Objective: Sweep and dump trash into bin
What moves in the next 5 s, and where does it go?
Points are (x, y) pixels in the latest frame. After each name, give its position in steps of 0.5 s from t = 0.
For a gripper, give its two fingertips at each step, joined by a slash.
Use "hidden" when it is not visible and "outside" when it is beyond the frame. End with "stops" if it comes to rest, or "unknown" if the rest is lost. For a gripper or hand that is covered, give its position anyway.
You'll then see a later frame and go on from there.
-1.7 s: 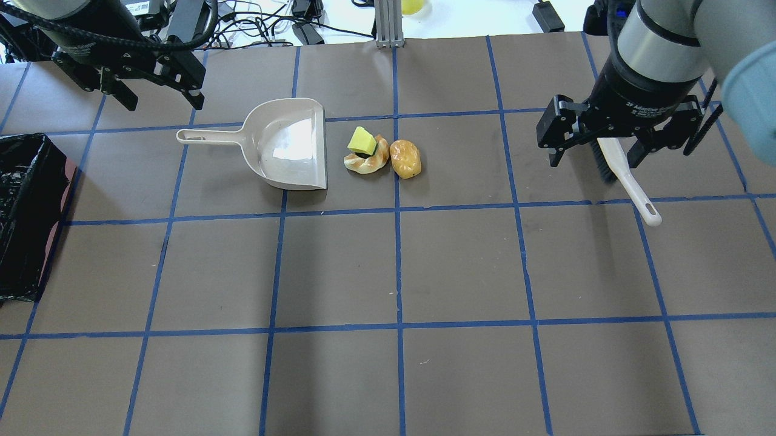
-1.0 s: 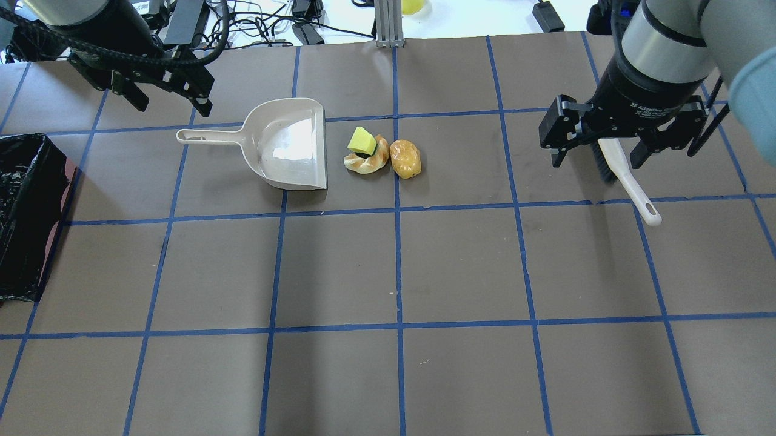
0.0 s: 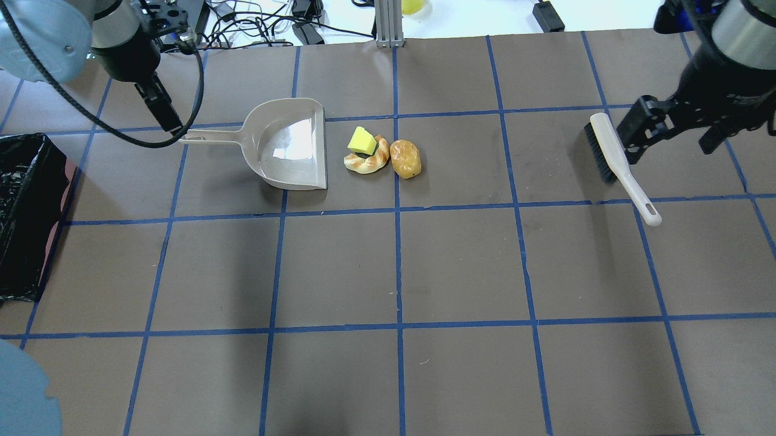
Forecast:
white hand brush with black bristles: (617, 162) (617, 162) (617, 162) (617, 162) (617, 162) (617, 162) (617, 161) (618, 159) (618, 157) (588, 146) (523, 156)
robot's left gripper: (164, 101)/(183, 134) (170, 97)/(171, 133) (198, 106)/(193, 140) (205, 112)/(201, 144) (211, 120)/(207, 151) (216, 128)/(213, 158) (217, 140)/(216, 154) stops
robot's right gripper: (630, 158)/(699, 149) (655, 168)/(714, 159) (640, 176)/(691, 166) (628, 184)/(673, 172) (626, 194)/(668, 183) (626, 202)/(667, 193) (624, 205)/(662, 197) (631, 207)/(653, 202) (634, 200)/(646, 198) (601, 186)/(614, 185) (522, 196)/(535, 197)

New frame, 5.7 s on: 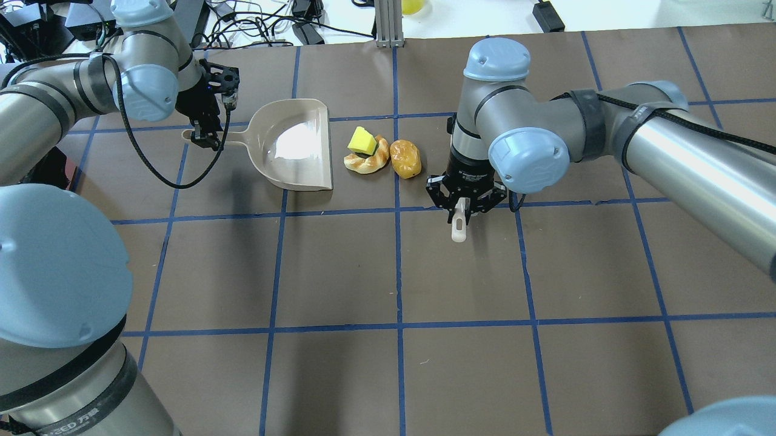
beige dustpan: (276, 143) (276, 143) (276, 143) (276, 143) (276, 143) (276, 143) (276, 141) (275, 138) (257, 129) (219, 113) (150, 94)
white hand brush with black bristles: (462, 182) (427, 187) (389, 178) (351, 166) (320, 162) (294, 166) (324, 155) (355, 145) (450, 131) (548, 127) (601, 141)
yellow sponge block: (361, 140) (361, 140) (343, 141) (311, 144) (289, 154) hidden hidden (281, 162) (263, 154) (227, 139) (158, 121)
croissant: (369, 157) (369, 157) (350, 157) (323, 156) hidden hidden hidden (293, 157) (276, 148) (241, 132) (175, 112)
golden-brown potato: (405, 159) (403, 157) (373, 148) (330, 133) hidden hidden hidden (292, 122) (271, 113) (228, 100) (152, 83)
robot's left gripper: (222, 140)/(221, 151) (222, 139)/(221, 151) (222, 139)/(221, 150) (221, 138)/(220, 149) (222, 138)/(220, 149) (222, 138)/(221, 149) (221, 138)/(220, 149) (219, 136)/(218, 148) (207, 133)/(207, 145) (161, 129)/(162, 140) (89, 115)/(90, 126)
robot's right gripper: (451, 220)/(464, 222) (421, 227)/(434, 229) (383, 218)/(395, 220) (346, 204)/(358, 207) (313, 198)/(326, 201) (285, 203)/(298, 206) (288, 204)/(301, 206) (339, 188)/(352, 191) (450, 172)/(464, 173) (555, 169)/(569, 169) (618, 187)/(631, 187)

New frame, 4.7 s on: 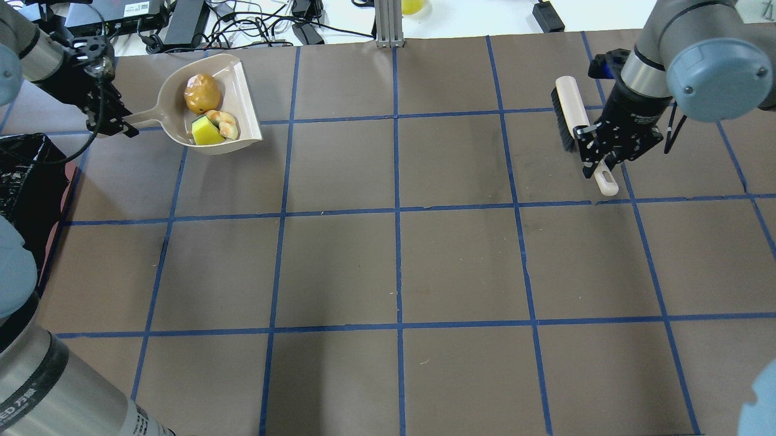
beige dustpan: (196, 105) (120, 87) (31, 114) (2, 153) hidden hidden hidden hidden hidden hidden hidden
white hand brush with black bristles: (580, 131) (615, 147) (620, 151) (620, 152) (622, 155) stops
yellow sponge block: (206, 132) (126, 114) (48, 130) hidden hidden hidden hidden hidden hidden (2, 219) (2, 220)
croissant: (221, 124) (145, 105) (70, 120) hidden hidden hidden hidden hidden hidden (2, 201) (5, 205)
golden-brown potato: (202, 93) (119, 76) (40, 90) hidden hidden hidden hidden (5, 207) (1, 217) hidden hidden
robot's left gripper: (136, 125)/(138, 136) (49, 108)/(50, 121) outside outside outside outside outside outside outside outside outside
robot's right gripper: (586, 175)/(600, 175) (627, 190)/(641, 190) (630, 193)/(643, 192) (629, 192)/(641, 192) (631, 193)/(644, 193) (626, 182)/(666, 181) (661, 163)/(717, 160) (683, 146)/(746, 144) (674, 133)/(742, 133) (624, 124)/(696, 120) (583, 137)/(652, 132)

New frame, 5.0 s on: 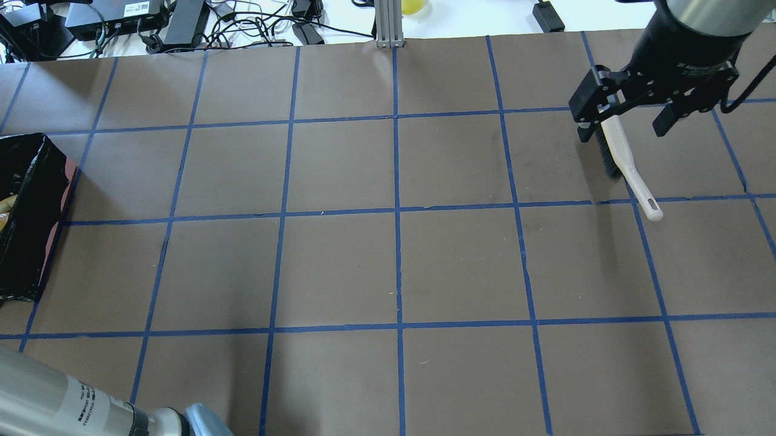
beige dustpan: hidden (1, 122) (48, 116) (100, 109) (151, 103) (214, 115) (250, 126) (253, 135) (256, 143) stops
robot's left gripper: outside outside outside outside (79, 100)/(76, 112) (163, 109)/(159, 120) (199, 123)/(196, 134) (197, 131)/(193, 142) (199, 137)/(196, 148) (200, 137)/(197, 148) (206, 135)/(203, 146)
robot's right gripper: (586, 136)/(655, 131) (562, 150)/(629, 144) (543, 159)/(606, 153) (546, 160)/(611, 156) (540, 156)/(607, 148) (532, 156)/(599, 145) (559, 148)/(627, 141) (565, 150)/(632, 144) stops

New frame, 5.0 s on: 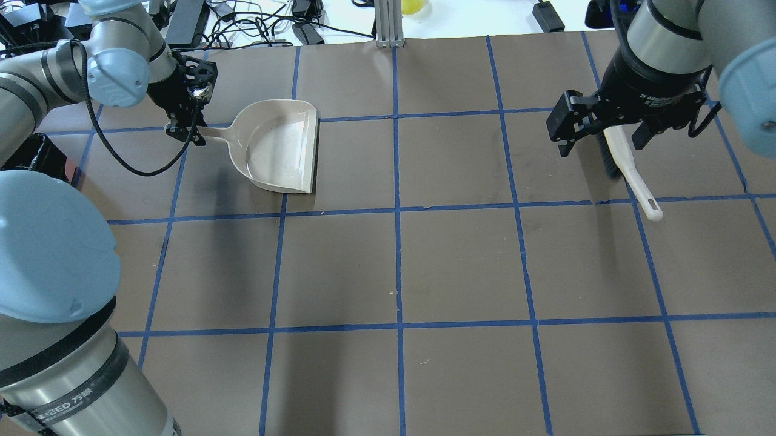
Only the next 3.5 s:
robot's left gripper: (206, 135)/(203, 146) (208, 135)/(205, 147) (205, 116)/(198, 147) (170, 81)/(164, 116) (148, 69)/(157, 102) (155, 74)/(191, 97) (142, 120)/(197, 129) (136, 133)/(198, 134)

